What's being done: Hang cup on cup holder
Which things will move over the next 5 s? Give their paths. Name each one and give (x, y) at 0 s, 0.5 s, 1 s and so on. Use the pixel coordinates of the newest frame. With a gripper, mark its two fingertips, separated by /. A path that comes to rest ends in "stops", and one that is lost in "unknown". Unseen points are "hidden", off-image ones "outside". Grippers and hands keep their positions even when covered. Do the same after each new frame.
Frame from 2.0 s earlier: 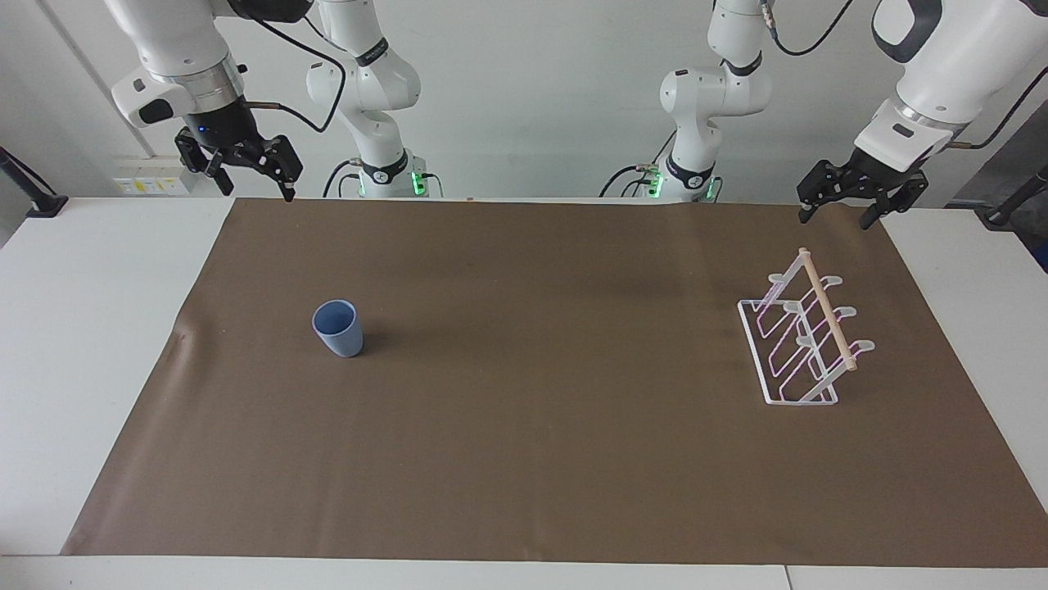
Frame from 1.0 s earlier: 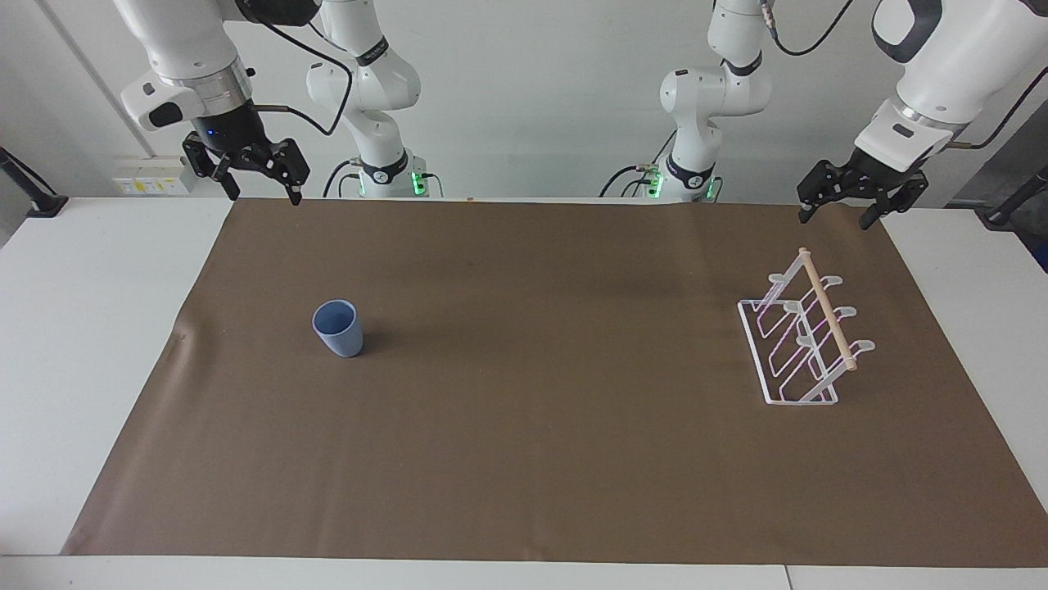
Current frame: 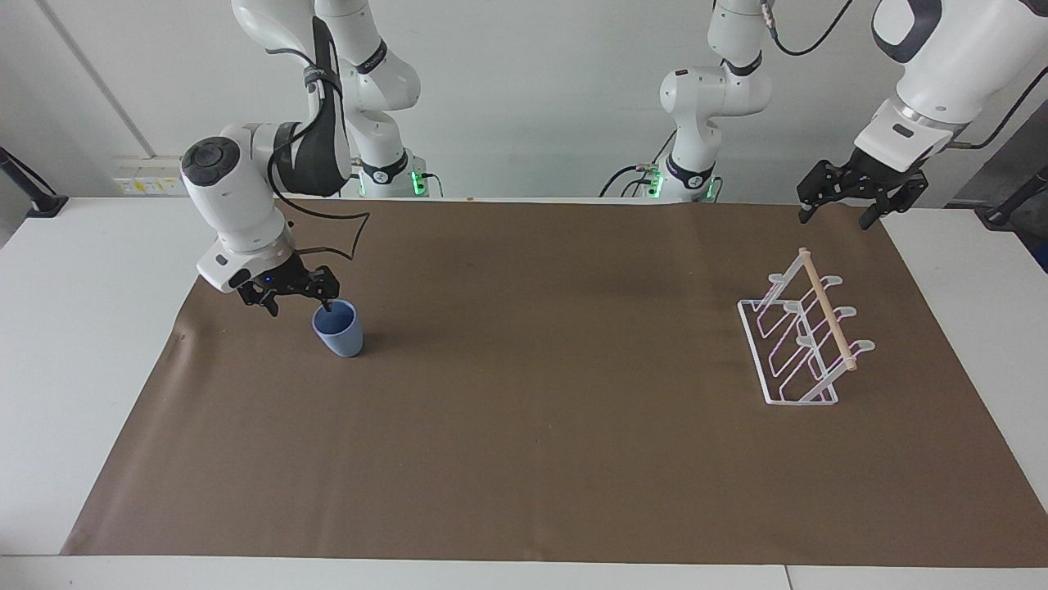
blue plastic cup: (337, 328) (337, 328) (338, 328) (337, 328) (353, 312) (412, 278) (488, 245) (545, 198) (572, 193) stops
robot's left gripper: (806, 218)/(863, 223) (806, 218)/(863, 223) (806, 218)/(863, 223) (806, 218)/(863, 223) (806, 218)/(863, 223) (806, 218)/(863, 223) (796, 225)/(844, 222) (720, 226)/(747, 209) (646, 224)/(644, 189) (604, 215)/(598, 173) (596, 215)/(588, 172)
robot's right gripper: (278, 312)/(328, 308) (286, 323)/(334, 318) (300, 330)/(330, 327) (320, 330)/(322, 330) (330, 317)/(332, 317) (386, 288)/(388, 287) (467, 257)/(469, 256) (526, 216)/(527, 214) (554, 209)/(555, 207) stops

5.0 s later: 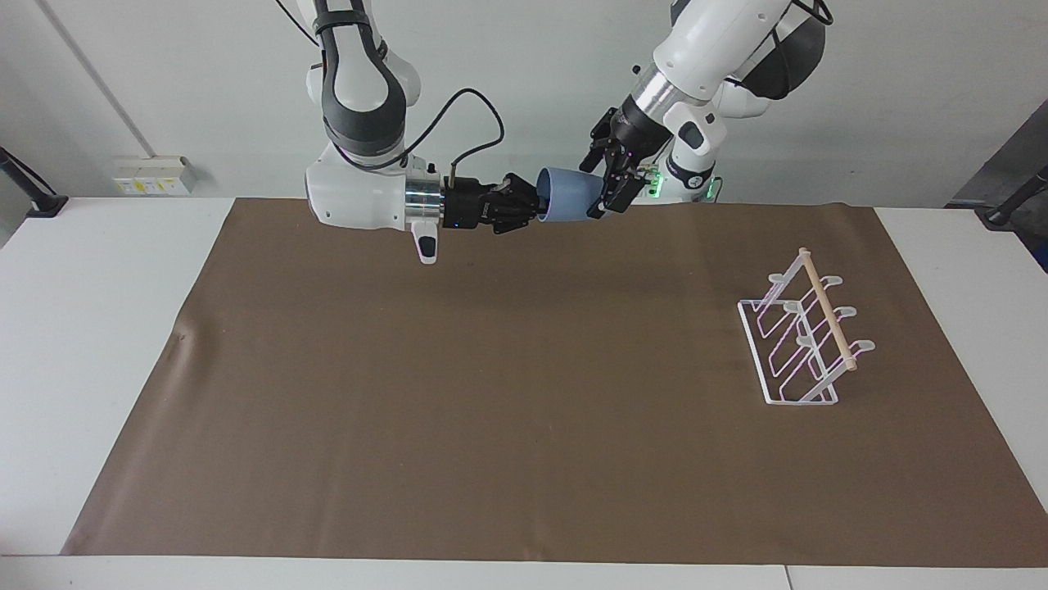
blue plastic cup: (576, 195) (576, 193) (576, 192) (581, 195) (620, 224) (672, 255) (733, 287) (776, 314) (812, 328) (821, 335) (825, 336)
robot's left gripper: (594, 214)/(586, 172) (590, 212)/(583, 179) (590, 211)/(583, 179) (595, 214)/(587, 181) (643, 241)/(629, 209) (697, 268)/(681, 240) (756, 292)/(744, 267) (800, 324)/(794, 295) (827, 337)/(826, 305) (834, 348)/(835, 315) (834, 349)/(840, 316)
robot's right gripper: (559, 209)/(560, 208) (559, 207)/(560, 206) (559, 207)/(560, 205) (556, 207)/(561, 194) (523, 222)/(541, 187) (453, 248)/(492, 223) (381, 270)/(431, 259) (354, 259)/(408, 258) (290, 232)/(345, 238) (240, 221)/(294, 228) (247, 219)/(301, 225)

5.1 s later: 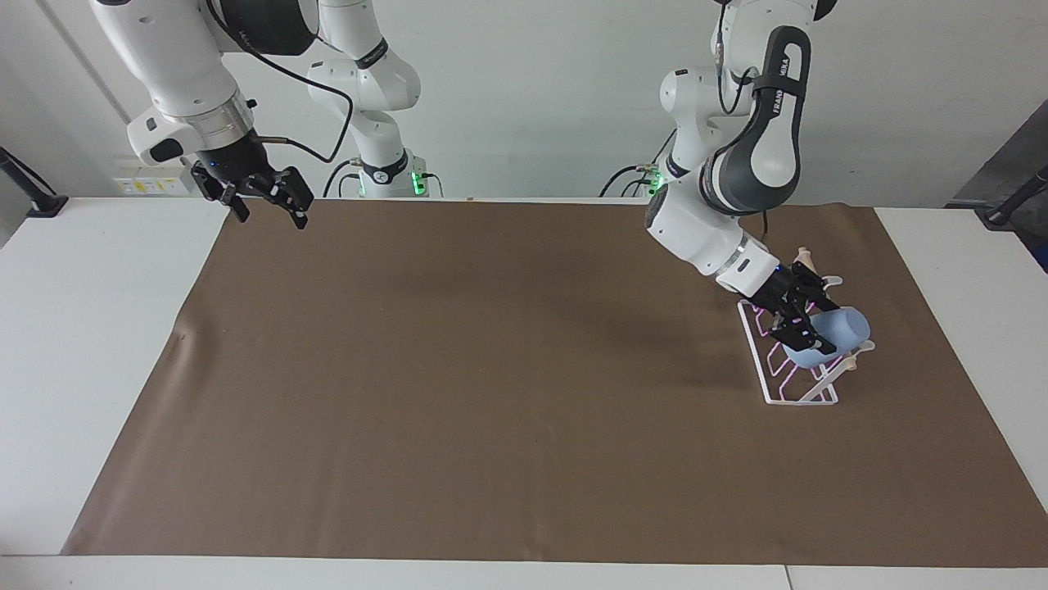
blue plastic cup: (825, 336) (835, 328) (830, 323) (813, 330) (792, 347) stops
robot's left gripper: (834, 349)/(840, 316) (844, 341)/(847, 306) (836, 337)/(839, 302) (818, 343)/(823, 309) (817, 345)/(824, 302) (812, 322)/(830, 276) (763, 323)/(795, 285) (780, 282)/(836, 264) (777, 248)/(837, 245) (822, 221)/(884, 223) (815, 199)/(877, 201)

